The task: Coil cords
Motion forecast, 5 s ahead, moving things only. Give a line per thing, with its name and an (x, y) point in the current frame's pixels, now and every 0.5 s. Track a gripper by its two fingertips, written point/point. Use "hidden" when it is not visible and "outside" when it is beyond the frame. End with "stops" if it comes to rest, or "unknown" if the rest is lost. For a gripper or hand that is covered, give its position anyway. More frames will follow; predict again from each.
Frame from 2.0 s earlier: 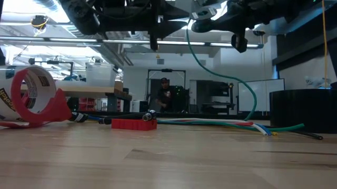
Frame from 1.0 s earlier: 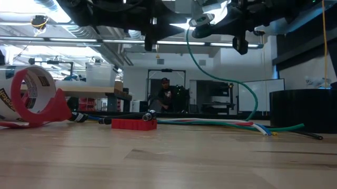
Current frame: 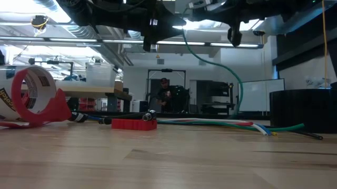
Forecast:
green cord: (237, 94) (226, 95) (211, 95) (195, 95) (194, 98) (186, 101) (179, 106) (179, 105) (176, 101) (172, 98) (171, 98)
black round plug with white labels: (200, 4) (200, 5) (198, 16) (192, 37) (195, 32) (206, 26) (211, 31) (206, 40) (197, 45) (195, 39) (195, 26)
robot's left gripper: (183, 31)/(186, 24) (182, 33)/(185, 27) (179, 32)/(179, 32) (188, 14)/(188, 14) (184, 31)/(184, 30) (175, 46)/(175, 46) (163, 52)/(163, 52) (181, 19)/(181, 19) (188, 6)/(188, 6) (178, 36)/(178, 36) (166, 61)/(166, 60)
robot's right gripper: (207, 18)/(207, 18) (206, 12)/(206, 12) (211, 30)/(211, 30) (201, 50)/(201, 50) (204, 38)/(204, 38) (215, 34)/(215, 34) (224, 44)/(224, 44) (219, 58)/(219, 58) (206, 55)/(206, 55) (204, 49)/(204, 49) (202, 34)/(202, 34)

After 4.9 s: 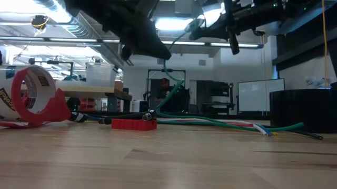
green cord: (171, 98) (171, 97) (172, 97) (171, 97) (171, 96) (170, 93) (170, 92) (170, 91) (170, 92) (186, 98) (203, 100)
black round plug with white labels: (195, 25) (196, 28) (196, 31) (197, 33) (200, 20) (196, 15) (197, 11) (196, 10) (193, 17) (174, 32) (179, 21)
robot's left gripper: (168, 57)/(168, 57) (164, 67)/(168, 62) (156, 74)/(160, 73) (141, 75)/(144, 75) (174, 39)/(176, 37) (181, 21)/(183, 17) (186, 13)/(187, 9) (188, 8)/(188, 8) (184, 18)/(184, 18) (170, 32)/(170, 32) (177, 11)/(177, 11)
robot's right gripper: (202, 35)/(202, 35) (203, 34)/(203, 34) (206, 41)/(206, 41) (207, 43)/(207, 43) (209, 33)/(209, 33) (205, 29)/(205, 29) (204, 25)/(204, 25) (203, 23)/(203, 23) (202, 26)/(202, 29) (203, 25)/(203, 33) (202, 36)/(203, 42)

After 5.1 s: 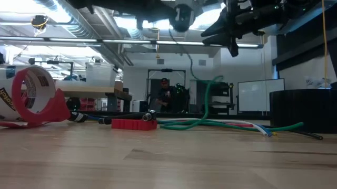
green cord: (206, 100) (204, 99) (201, 94) (178, 92) (153, 90) (147, 89) (194, 87) (197, 96) (195, 100) stops
black round plug with white labels: (182, 18) (174, 13) (171, 1) hidden hidden hidden (193, 14) (196, 22) (190, 28) (187, 25) (188, 22)
robot's left gripper: (176, 14)/(176, 14) (167, 7)/(167, 7) outside outside outside outside (185, 11)/(185, 11) (186, 21)/(186, 21) (179, 30)/(179, 30) (178, 20)/(178, 20) (179, 19)/(179, 19)
robot's right gripper: (202, 37)/(203, 43) (202, 37)/(203, 43) (202, 35)/(203, 41) (202, 34)/(203, 40) (202, 34)/(203, 40) (202, 34)/(203, 40) (202, 21)/(202, 28) (206, 29)/(206, 36) (208, 39)/(207, 45) (206, 32)/(205, 38) (199, 34)/(197, 39)

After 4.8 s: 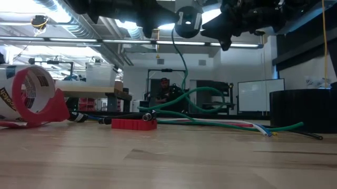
green cord: (194, 100) (194, 100) (194, 98) (194, 97) (195, 96) (195, 96) (196, 95) (195, 95) (193, 94) (191, 92) (192, 89)
black round plug with white labels: (188, 22) (188, 22) (189, 15) (188, 13) (188, 12) (188, 10) (188, 9) (188, 8) (189, 15) (192, 28) (196, 13)
robot's left gripper: (178, 19)/(178, 19) (179, 18)/(179, 18) (179, 13)/(179, 13) (179, 13)/(179, 13) (179, 12)/(179, 12) (179, 13)/(179, 13) (180, 12)/(180, 12) (176, 21)/(176, 20) (169, 40)/(169, 35) (163, 54)/(164, 52) (181, 58)/(184, 57)
robot's right gripper: (204, 29)/(202, 35) (196, 28)/(194, 34) (194, 28)/(193, 30) (194, 29)/(194, 29) (193, 21)/(191, 26) (194, 15)/(191, 22) (193, 18)/(193, 19) (192, 21)/(192, 21) (190, 24)/(190, 24) (197, 34)/(197, 34) (201, 21)/(201, 21)

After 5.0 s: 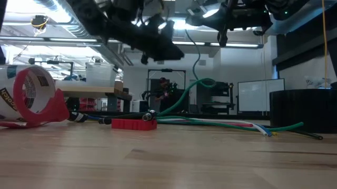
black round plug with white labels: (196, 13) (196, 13) (196, 13) (196, 12) (193, 11) (191, 8) (191, 5) (191, 5) (189, 17) (187, 32) (185, 49)
robot's left gripper: (181, 58)/(184, 57) (184, 69)/(187, 68) (190, 64)/(193, 61) (187, 66)/(193, 62) (192, 59)/(197, 55) (191, 56)/(196, 52) (192, 58)/(197, 53) (192, 58)/(197, 54) (195, 55)/(195, 55) (201, 51)/(201, 51) (208, 47)/(208, 47)
robot's right gripper: (201, 21)/(201, 21) (201, 21)/(201, 22) (200, 22)/(200, 22) (200, 22)/(200, 22) (197, 21)/(197, 21) (196, 18)/(196, 18) (196, 17)/(196, 17) (195, 15)/(195, 15) (192, 26)/(192, 26) (182, 43)/(182, 43) (185, 55)/(185, 55)

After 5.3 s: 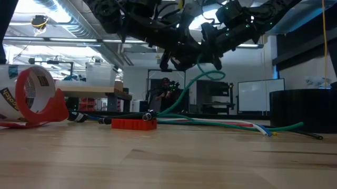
green cord: (193, 86) (186, 84) (177, 86) (170, 87) (169, 86) (166, 84) (162, 83) (161, 84) (161, 86) (162, 87) (163, 88)
black round plug with white labels: (183, 59) (183, 62) (183, 61) (182, 59) (178, 50) (175, 39) stops
robot's left gripper: (205, 53)/(205, 53) (198, 47)/(198, 47) (185, 49)/(185, 49) (165, 47)/(165, 47) (157, 57)/(157, 57) (159, 59)/(160, 59) (159, 70)/(163, 68) (159, 70)/(163, 68) (173, 69)/(177, 66) (174, 65)/(178, 63) (176, 62)/(181, 59)
robot's right gripper: (189, 62)/(189, 62) (191, 65)/(191, 65) (191, 65)/(191, 65) (190, 64)/(190, 64) (185, 53)/(185, 53) (182, 44)/(182, 44) stops

